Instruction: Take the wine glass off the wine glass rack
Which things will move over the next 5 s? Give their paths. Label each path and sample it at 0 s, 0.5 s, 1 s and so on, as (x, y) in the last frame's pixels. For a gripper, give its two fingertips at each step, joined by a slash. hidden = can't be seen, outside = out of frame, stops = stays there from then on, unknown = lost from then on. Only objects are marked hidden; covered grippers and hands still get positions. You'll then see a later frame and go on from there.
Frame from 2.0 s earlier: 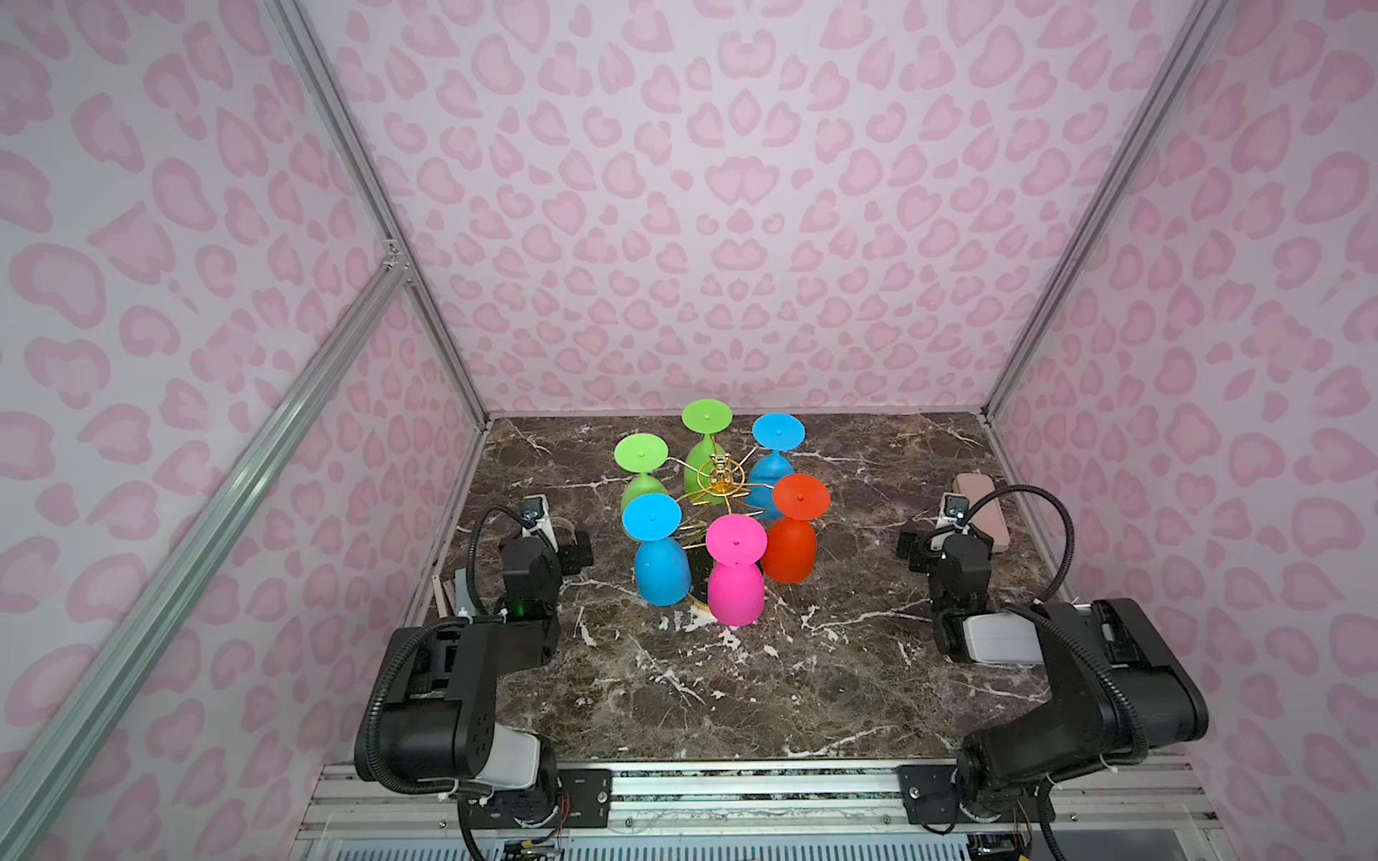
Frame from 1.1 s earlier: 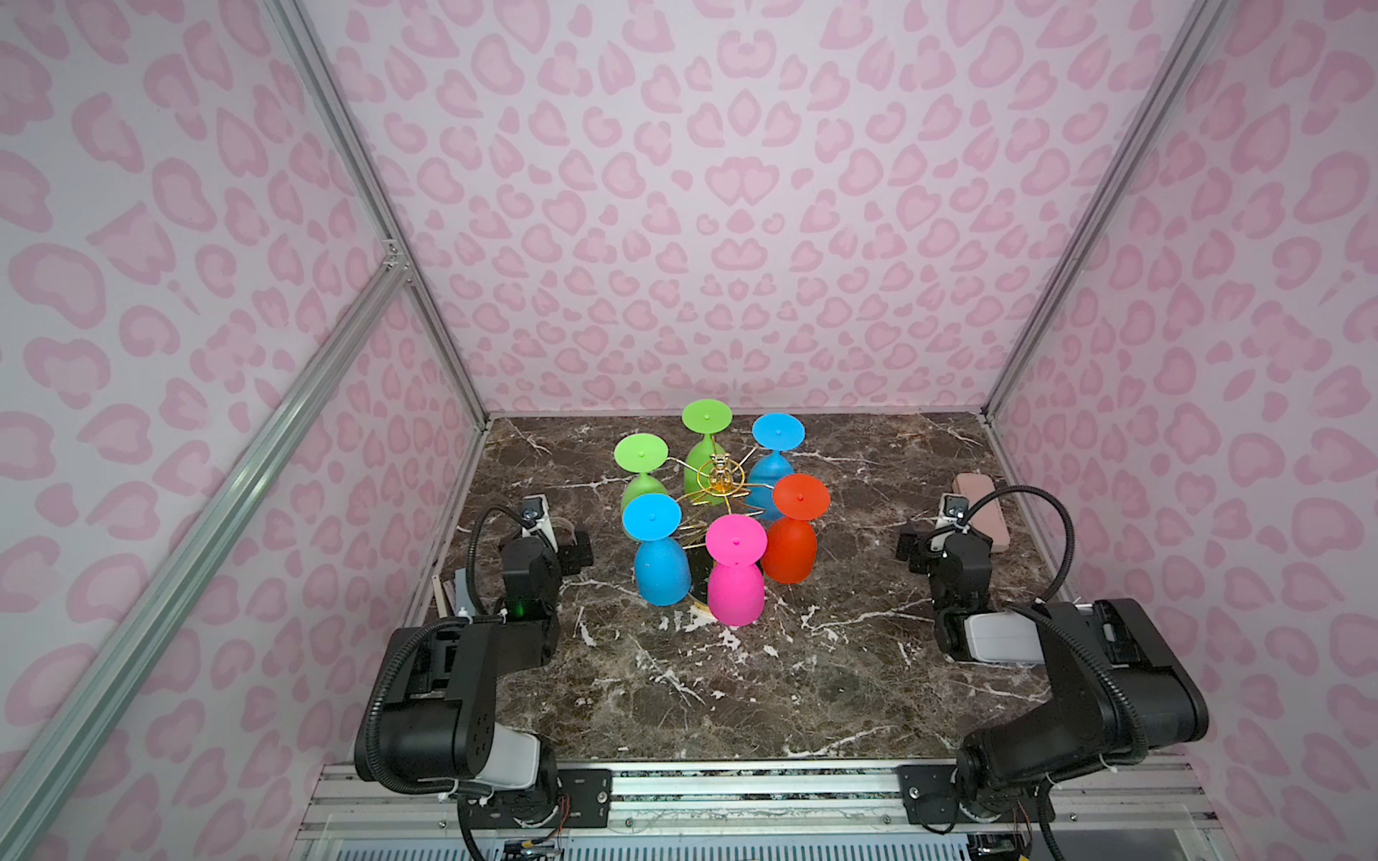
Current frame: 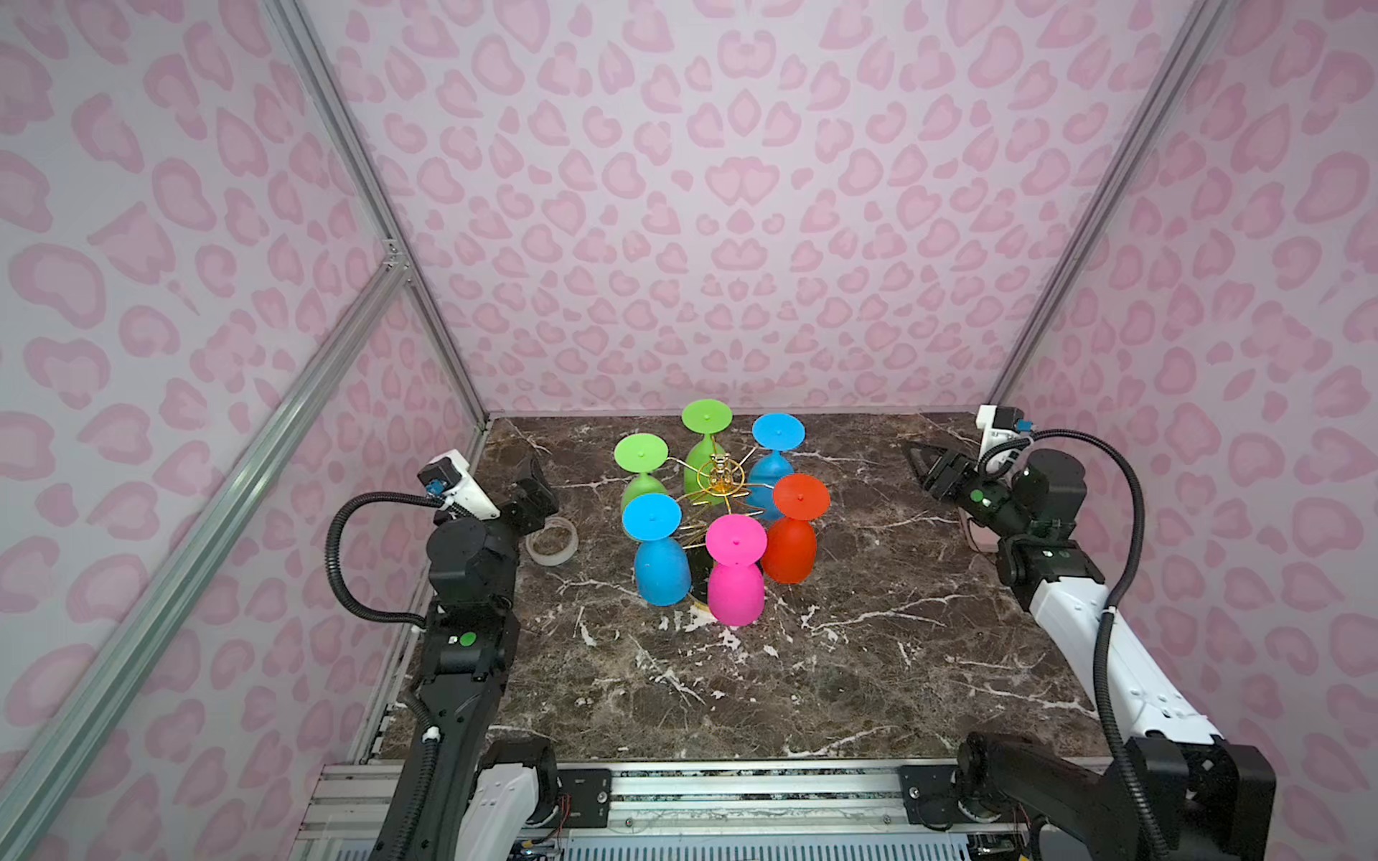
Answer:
robot's left gripper: (474, 479)/(531, 456) (501, 440)/(555, 427) (519, 437)/(569, 427) (523, 435)/(571, 425) stops
robot's right gripper: (904, 444)/(921, 451) (861, 468)/(868, 476) (828, 480)/(831, 488) (820, 482)/(822, 488) (817, 486)/(818, 493) (814, 491)/(816, 494) (817, 490)/(817, 492) (820, 484)/(820, 485) (821, 486)/(821, 487) (817, 491)/(817, 492) (807, 480)/(807, 481)

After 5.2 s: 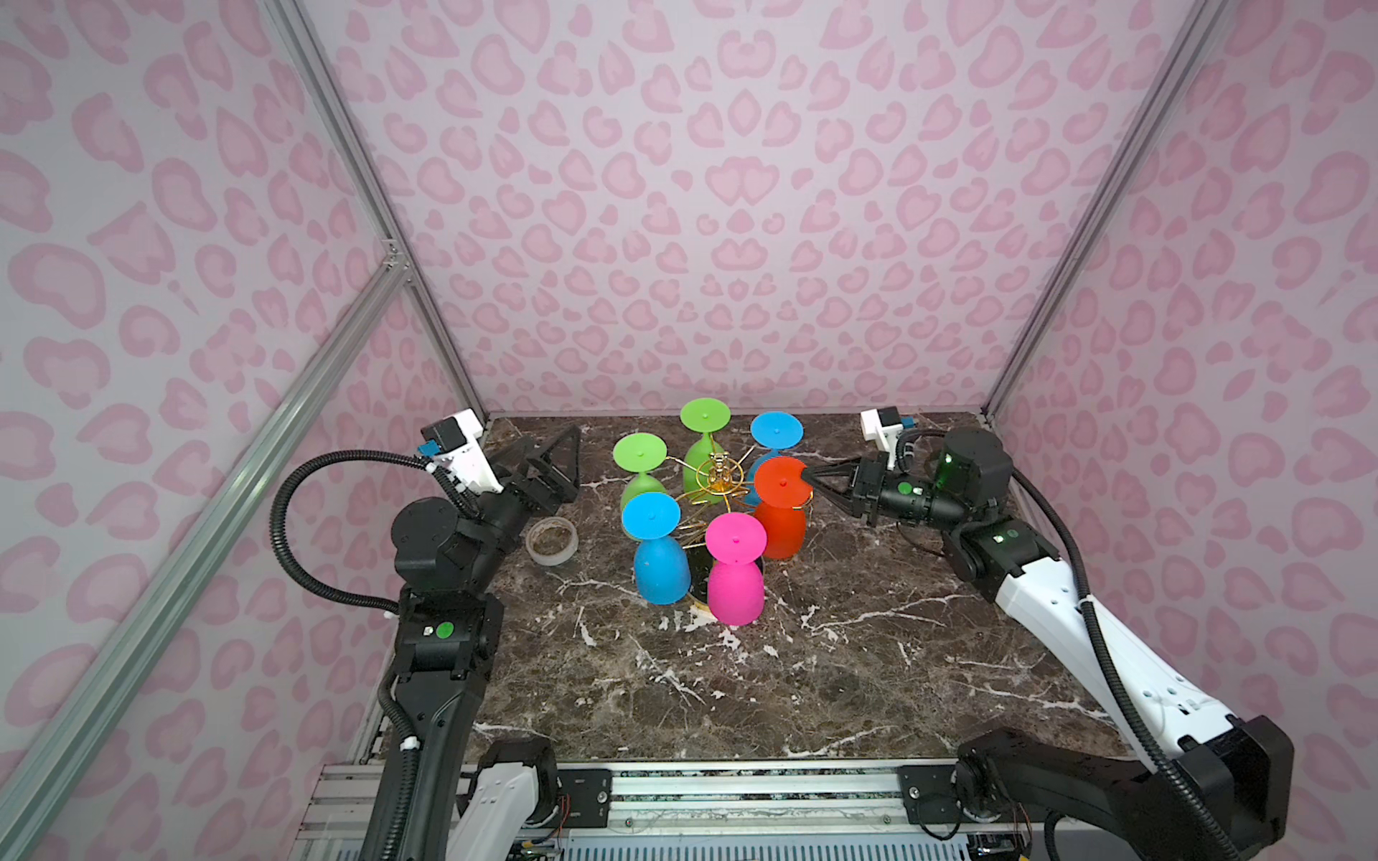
blue wine glass: (771, 465) (762, 458) (760, 458) (756, 456) (756, 456) (752, 454) stops

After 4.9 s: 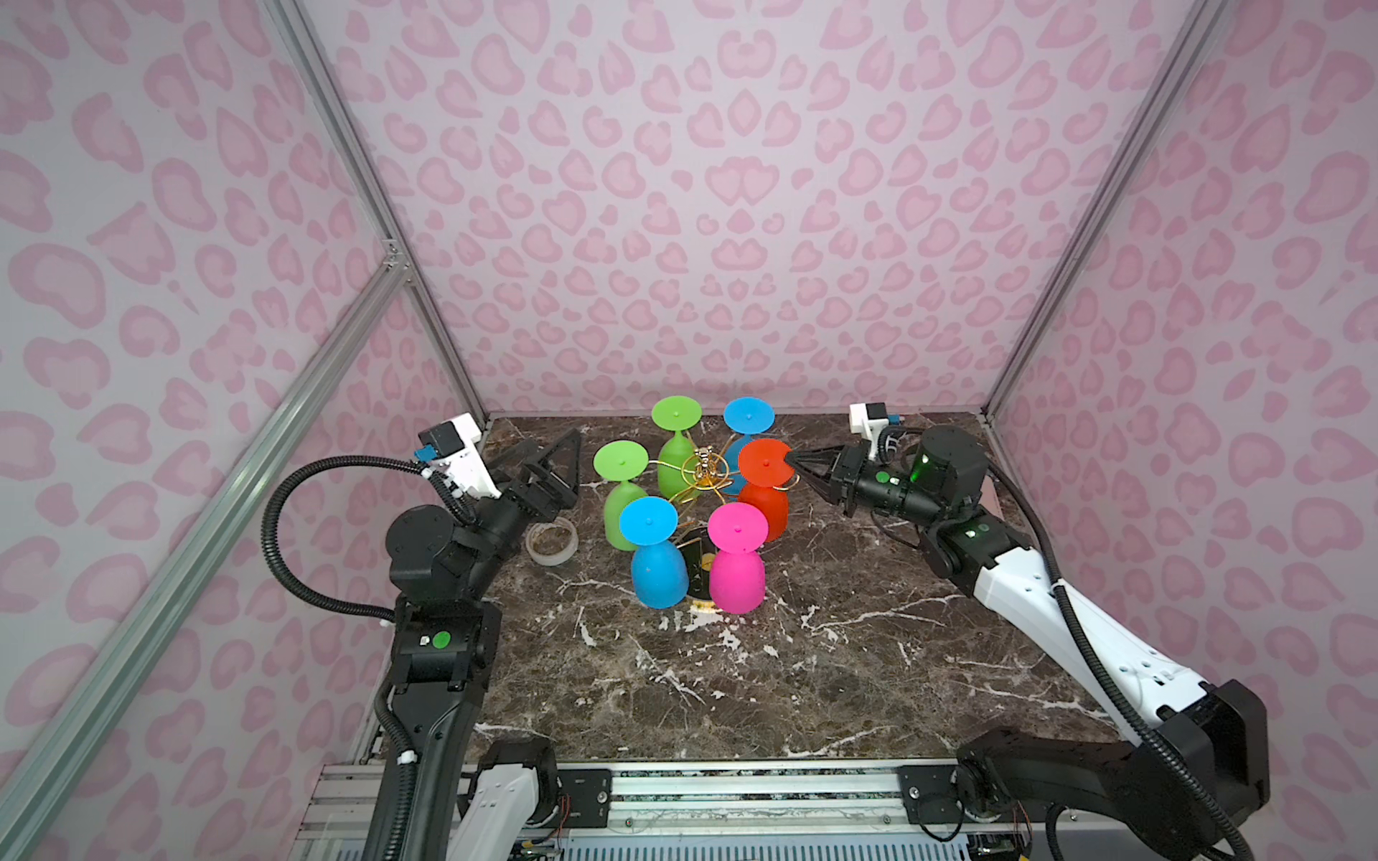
orange wine glass: (762, 493) (764, 505) (787, 515) (846, 480) (849, 396) (785, 378) (766, 381) (763, 372) (767, 362) (770, 351) (777, 349)
robot's left gripper: (534, 440)/(576, 432) (534, 441)/(576, 433) (535, 441)/(576, 433) (550, 418)/(586, 411) (635, 377)/(648, 367) (718, 374)/(727, 367) (746, 382)/(753, 377) (762, 386)/(762, 385) (767, 356)/(767, 355) stops
robot's right gripper: (786, 457)/(786, 458) (784, 464)/(784, 465) (803, 485)/(804, 487) (883, 461)/(883, 462) (869, 377)/(870, 378) (802, 368)/(803, 368) (780, 374)/(782, 373) (781, 366)/(782, 365) (814, 429)/(854, 400) (786, 415)/(837, 371) (762, 390)/(813, 341)

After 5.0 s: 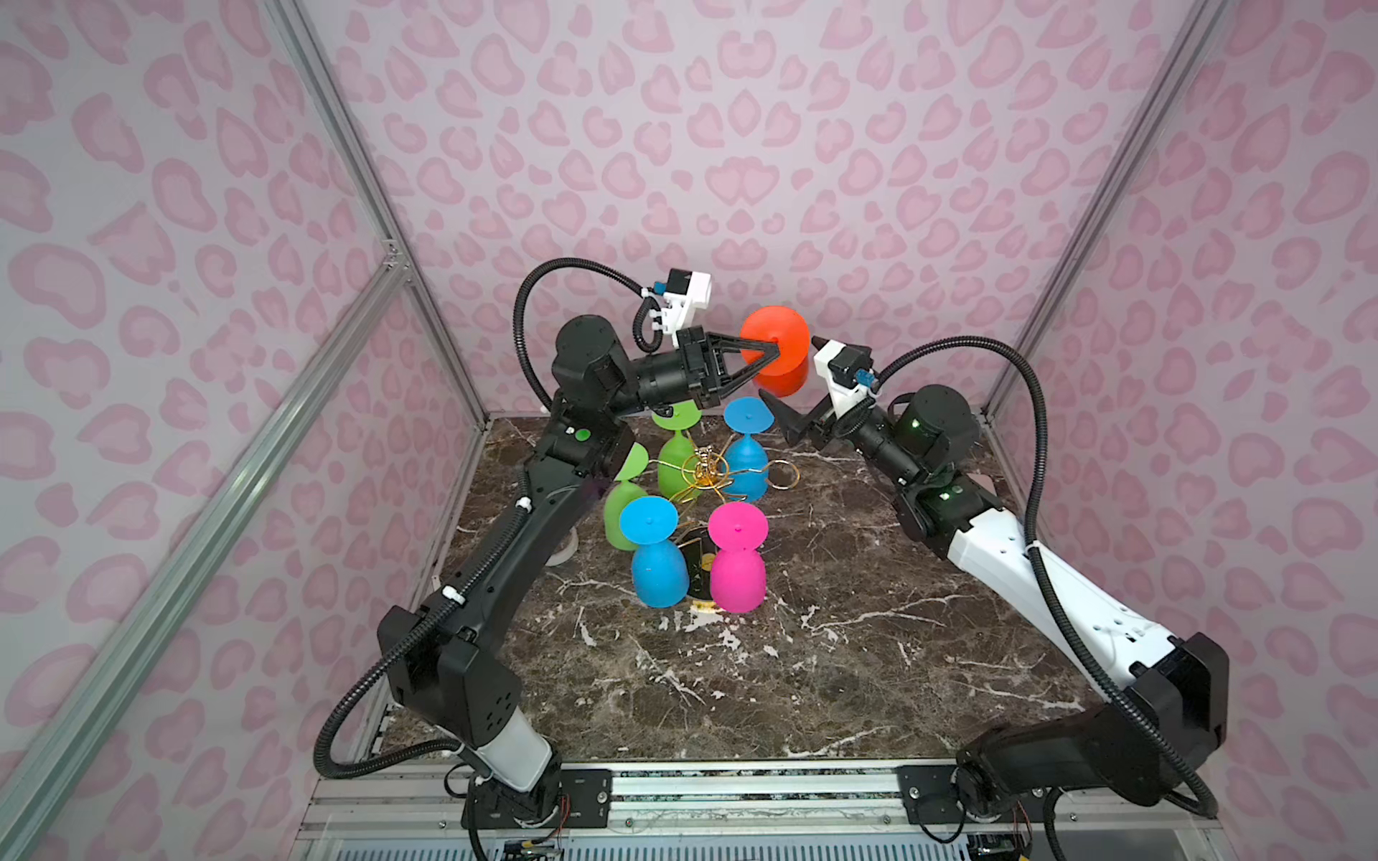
orange wine glass: (777, 349) (777, 347) (782, 352) (794, 344) (815, 334) (828, 334) (822, 353) (812, 376) (802, 388) (795, 389) (798, 367)
robot's left gripper: (776, 351)/(776, 350) (777, 347)/(777, 346) (781, 351)/(781, 350) (783, 356)/(783, 338) (769, 335)/(773, 321) (736, 316)/(760, 322) (731, 322)/(762, 354) (747, 326)/(768, 361) (758, 336)/(769, 357) (757, 341)/(759, 344) (747, 320)/(749, 322)
robot's right gripper: (762, 390)/(813, 341) (755, 380)/(802, 334) (756, 372)/(798, 333) (764, 372)/(804, 336) (804, 360)/(846, 327) (814, 369)/(852, 342) (811, 386)/(848, 362) (794, 402)/(829, 377) (783, 414)/(817, 388) (776, 418)/(814, 389) (810, 412)/(861, 375)

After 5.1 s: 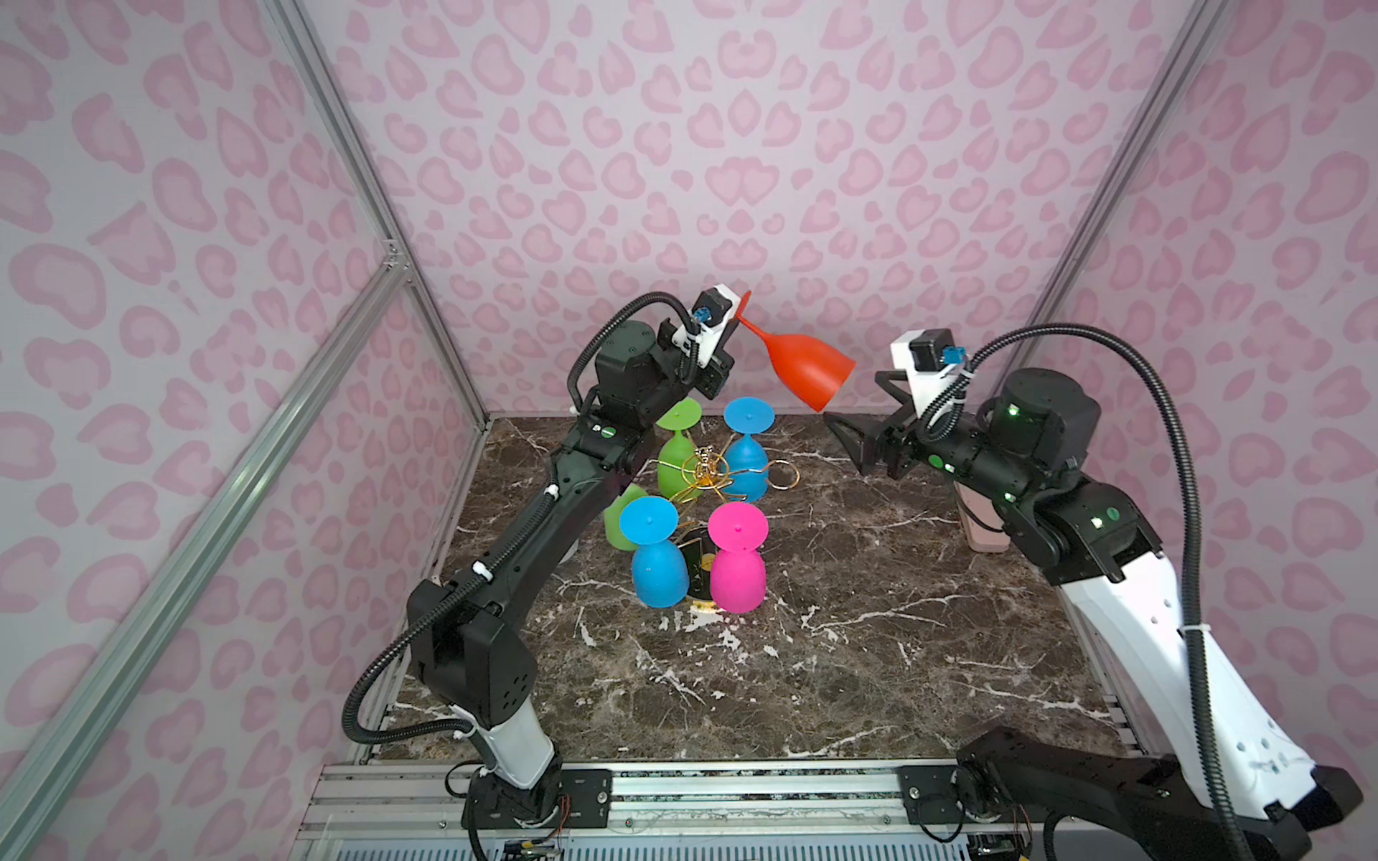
orange wine glass: (799, 362) (800, 354) (803, 359) (827, 339) (866, 320) (855, 379) (845, 436) (843, 459) stops
robot's left gripper: (737, 319)/(739, 320) (731, 319)/(734, 321) (738, 324)/(740, 325) (735, 321)/(741, 326) (675, 302)/(718, 325) (570, 341)/(634, 353) (530, 386)/(601, 390) (524, 393)/(597, 397) stops
robot's right gripper: (827, 413)/(876, 377) (861, 397)/(887, 385) (842, 365)/(861, 355) (839, 344)/(841, 343) (912, 311)/(914, 311) (897, 373)/(899, 373) (870, 429)/(872, 428) (866, 448)/(868, 447) (859, 454)/(868, 450) (859, 419)/(877, 415) (864, 409)/(879, 409)

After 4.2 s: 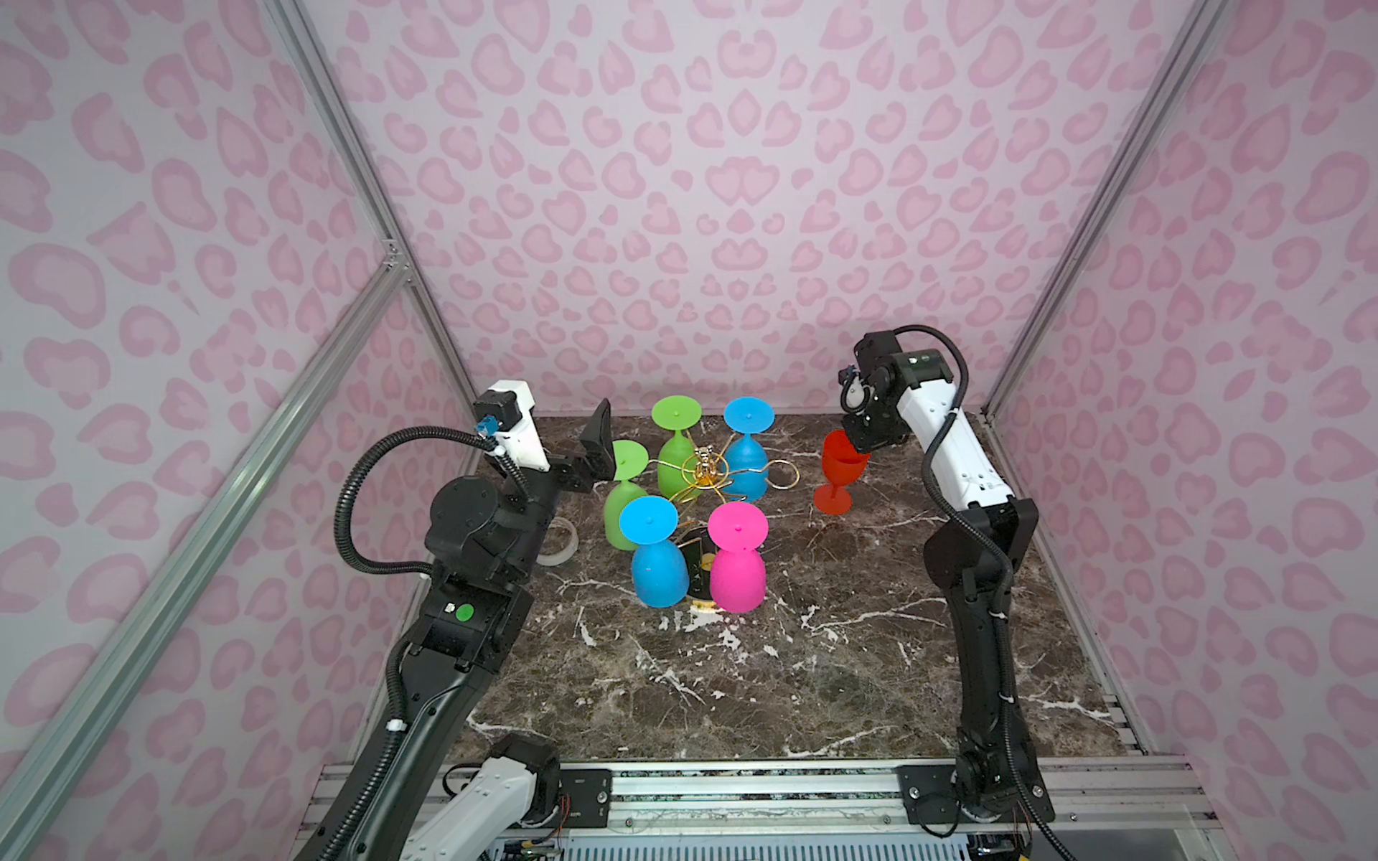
robot's right gripper: (857, 449)/(871, 444) (866, 401)/(882, 399) (849, 433)/(862, 432) (793, 490)/(800, 493) (773, 514)/(778, 518) (763, 516)/(768, 520) (757, 520)/(762, 525) (756, 517)/(757, 518) (754, 513)/(755, 513) (759, 506)/(759, 507) (761, 504)/(761, 505)

